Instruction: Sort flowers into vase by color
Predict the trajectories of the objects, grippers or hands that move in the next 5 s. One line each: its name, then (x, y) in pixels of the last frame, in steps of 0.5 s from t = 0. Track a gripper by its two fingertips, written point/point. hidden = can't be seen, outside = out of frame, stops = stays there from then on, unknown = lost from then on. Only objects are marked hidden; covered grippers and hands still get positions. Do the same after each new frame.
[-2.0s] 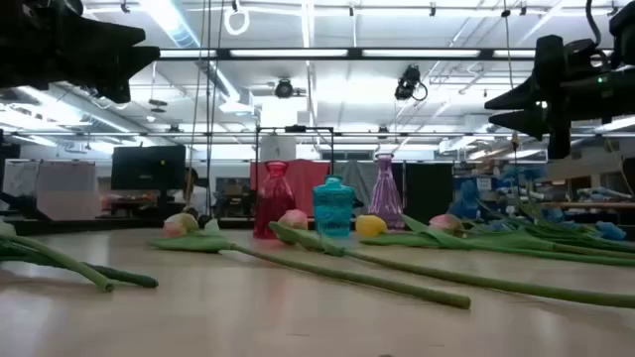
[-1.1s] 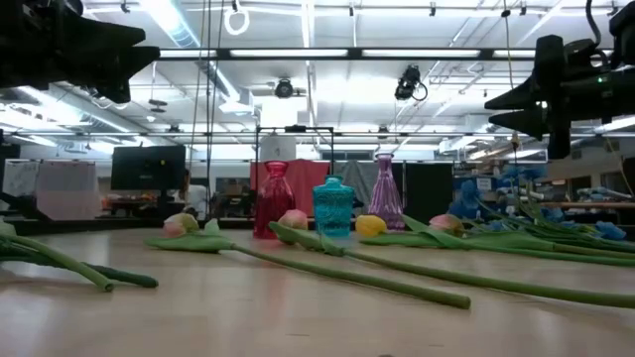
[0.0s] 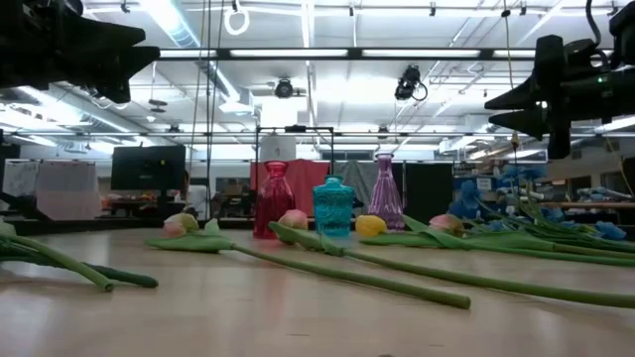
yellow tulip: (461, 242) (461, 242) (461, 242) (461, 242) (461, 242) (461, 242) (461, 242) (461, 242) (461, 242) (425, 178) (389, 114)
robot's left gripper: (158, 52)/(143, 36) (158, 52)/(143, 36) (158, 53)/(143, 36) (148, 7)/outside outside outside (161, 27)/(152, 5) (200, 59)/(200, 44) (210, 69)/(211, 56) stops
robot's right gripper: (485, 108)/(489, 121) (485, 107)/(489, 121) (485, 107)/(489, 121) (485, 100)/(489, 114) (487, 67)/(484, 84) (452, 105)/(452, 117) (470, 174)/(474, 181) (472, 239)/(476, 237) (472, 257)/(474, 255) (419, 178)/(419, 178) (357, 74)/(357, 74)

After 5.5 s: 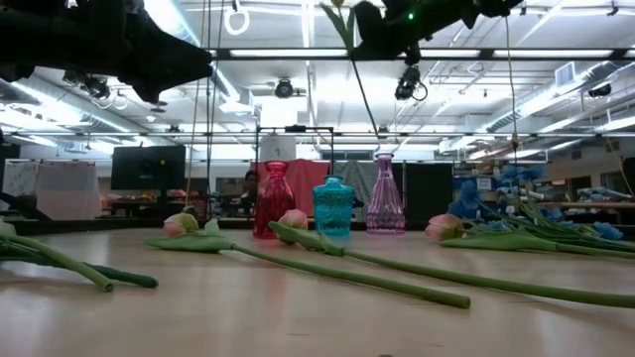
yellow tulip: (352, 50) (381, 54) (388, 71) (393, 114) (397, 122) stops
bunch of blue flowers: (544, 215) (544, 215) (544, 215) (544, 215) (544, 215) (544, 215) (544, 215) (544, 215) (540, 215) (512, 214) (456, 218)
pink tulip: (523, 242) (523, 242) (523, 242) (523, 242) (523, 242) (523, 242) (523, 242) (523, 242) (522, 242) (516, 242) (509, 243)
robot's right gripper: (352, 58)/(353, 58) (379, 63)/(379, 63) (385, 71)/(385, 71) (380, 93)/(385, 95) (389, 121)/(400, 124) (444, 137)/(456, 145) (566, 164)/(584, 172) (627, 224)/outside (615, 260)/(629, 259) (613, 223)/(614, 223) (410, 57)/(410, 57)

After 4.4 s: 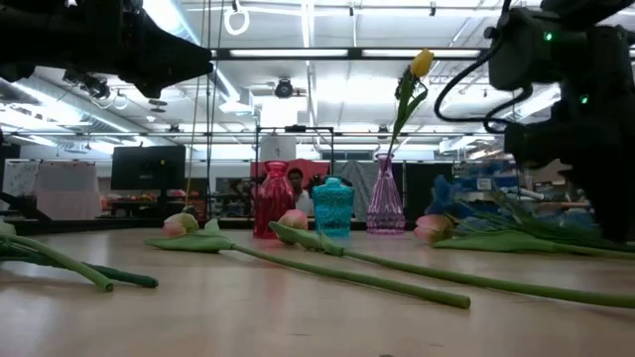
yellow tulip: hidden (417, 58) (374, 48) (357, 54) (360, 81) (368, 105) (373, 127) (377, 122) stops
bunch of blue flowers: (526, 213) (456, 218) stops
robot's right gripper: (624, 243)/(625, 243) (422, 74)/(423, 74) (354, 38)/(354, 38) (354, 61)/(355, 61) (357, 91)/(357, 91) (371, 111)/(372, 111) (377, 136)/(378, 136) (375, 139)/(384, 137) (382, 120)/(391, 123) (436, 177)/(440, 183) (542, 223)/(538, 222)

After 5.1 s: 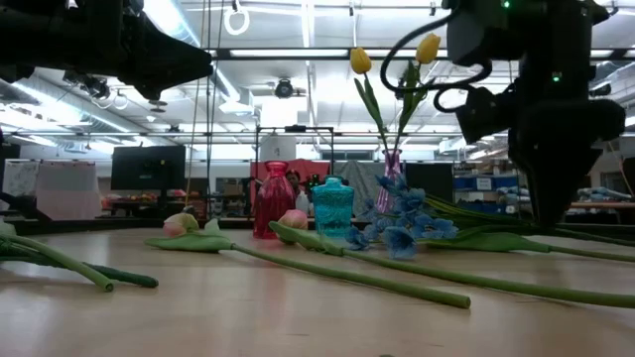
bunch of blue flowers: (456, 220) (456, 220) (409, 176) (295, 50) (281, 66) (285, 91) (293, 104) (303, 116) stops
robot's left gripper: (213, 69)/(211, 58) (213, 70)/(211, 59) (213, 70)/(211, 59) (213, 69)/(211, 58) (212, 71)/(211, 60) (212, 72)/(211, 61) (211, 80)/(210, 71) (195, 64)/(193, 54) (185, 46)/(173, 30) (113, 93)/(63, 62) (65, 235)/(4, 235)
robot's right gripper: (547, 229)/(542, 225) (547, 258)/(542, 253) (474, 195)/(475, 195) (324, 95)/(327, 96) (299, 106)/(302, 106) (307, 128)/(310, 128) (314, 134)/(325, 132) (326, 143)/(338, 145) (312, 102)/(323, 114) (367, 97)/(373, 105) (388, 109)/(393, 117)

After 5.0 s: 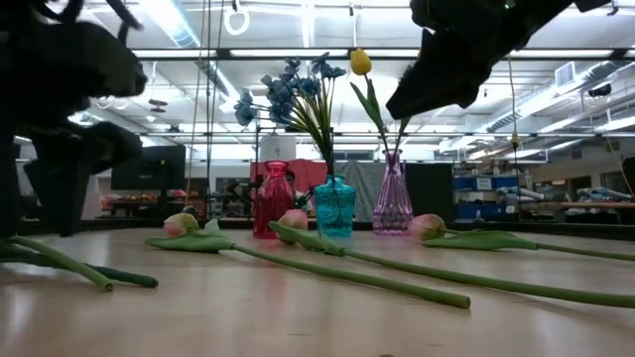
yellow tulip: (25, 250) (35, 252) (45, 229) (134, 192) (243, 177) (278, 227) (296, 233) (296, 233) (317, 223) (338, 213) (345, 223)
bunch of blue flowers: (42, 260) (38, 261) (45, 258) (48, 257) (81, 252) (129, 249) (128, 249) (128, 249) (151, 247) (175, 244) (180, 244)
pink tulip: (412, 266) (412, 266) (412, 266) (412, 266) (412, 266) (412, 266) (412, 266) (412, 266) (423, 260) (434, 255) (437, 254)
pink tulip: (280, 261) (280, 261) (280, 261) (280, 261) (280, 261) (303, 261) (303, 261) (303, 261) (309, 259) (316, 257) (317, 257)
robot's left gripper: (65, 235)/(4, 235) (30, 251)/(21, 251) (47, 222)/(45, 222) (209, 165)/(209, 165) (321, 137)/(321, 137) (384, 159)/(385, 157) (302, 86)/(298, 74) (257, 45)/(255, 34) (226, 32)/(223, 23) (218, 36)/(216, 27) (225, 49)/(224, 42)
robot's right gripper: (388, 109)/(393, 117) (384, 106)/(388, 113) (385, 101)/(389, 109) (386, 95)/(387, 105) (432, 67)/(432, 77) (435, 76)/(434, 86) (397, 127)/(398, 137) (331, 199)/(335, 200) (324, 242)/(328, 236) (366, 229)/(366, 229) (385, 198)/(386, 198)

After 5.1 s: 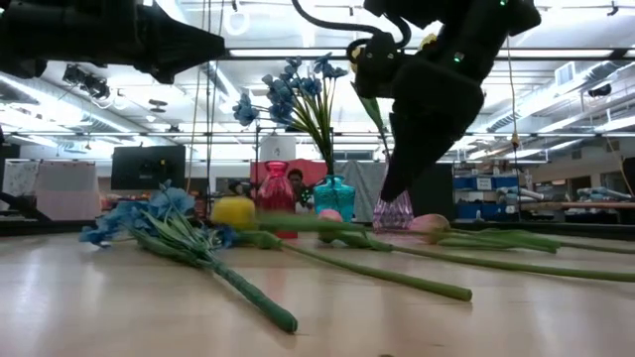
yellow tulip: (345, 226) (347, 230) (347, 230) (347, 230) (340, 214) (348, 127) (395, 31) (451, 28) (451, 49) (432, 70) (400, 74)
pink tulip: (437, 254) (437, 254) (437, 254) (433, 251) (414, 247) stops
robot's left gripper: (225, 50)/(224, 42) (225, 53)/(224, 45) (224, 55)/(223, 48) (228, 61)/(226, 54) (228, 60)/(226, 55) (228, 58)/(226, 52) (228, 59)/(226, 53) (228, 60)/(226, 54) (228, 59)/(226, 53) (228, 60)/(227, 54) (229, 67)/(229, 63)
robot's right gripper: (383, 199)/(384, 199) (355, 203)/(358, 204) (359, 219)/(361, 219) (389, 246)/(388, 245) (386, 240)/(386, 240) (403, 145)/(403, 147) (399, 37)/(399, 38) (453, 26)/(454, 27) (446, 65)/(447, 66) (435, 81)/(436, 82) (388, 81)/(388, 82)

